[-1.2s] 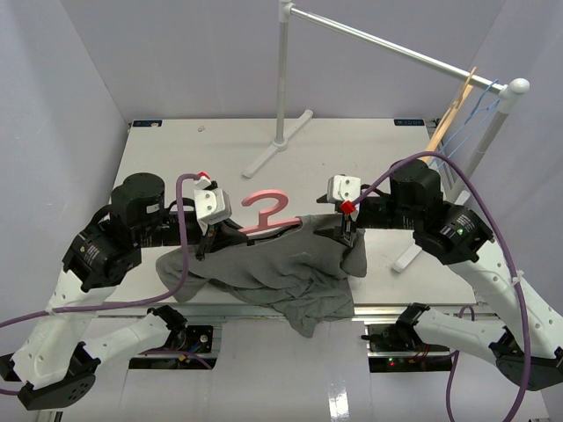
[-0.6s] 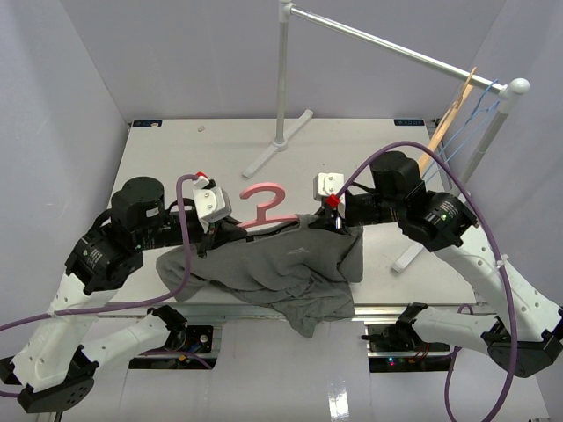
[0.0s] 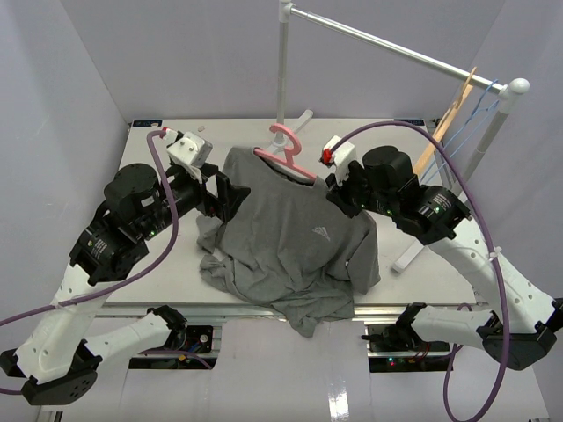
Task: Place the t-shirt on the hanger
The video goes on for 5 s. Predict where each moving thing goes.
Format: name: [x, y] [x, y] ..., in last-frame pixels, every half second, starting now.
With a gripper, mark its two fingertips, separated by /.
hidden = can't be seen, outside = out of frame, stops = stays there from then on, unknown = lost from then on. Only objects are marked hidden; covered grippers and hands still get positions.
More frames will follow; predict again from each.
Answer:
gray t-shirt: [289, 241] [300, 215] [315, 165] [310, 155] [315, 136] [320, 121] [315, 125] [320, 124] [318, 131] [317, 148] [318, 145]
pink hanger: [287, 161] [323, 114] [342, 58] [335, 45] [340, 36] [331, 33] [326, 38] [337, 37] [330, 44] [325, 55] [324, 60]
robot's left gripper: [220, 168]/[249, 188] [215, 178]/[245, 185] [195, 181]/[225, 184] [196, 187]/[225, 185] [195, 189]/[224, 187] [197, 193]/[226, 192] [200, 197]/[228, 197] [203, 197]/[231, 198] [202, 197]/[230, 199] [217, 191]/[244, 197] [252, 207]/[274, 218]
robot's right gripper: [328, 195]/[329, 194] [351, 164]/[353, 163] [342, 119]/[344, 119] [324, 101]/[326, 102] [324, 98]/[326, 99] [309, 87]/[311, 87] [308, 90]/[310, 91] [316, 85]/[318, 86] [301, 90]/[323, 98] [316, 74]/[351, 80] [304, 135]/[338, 129]

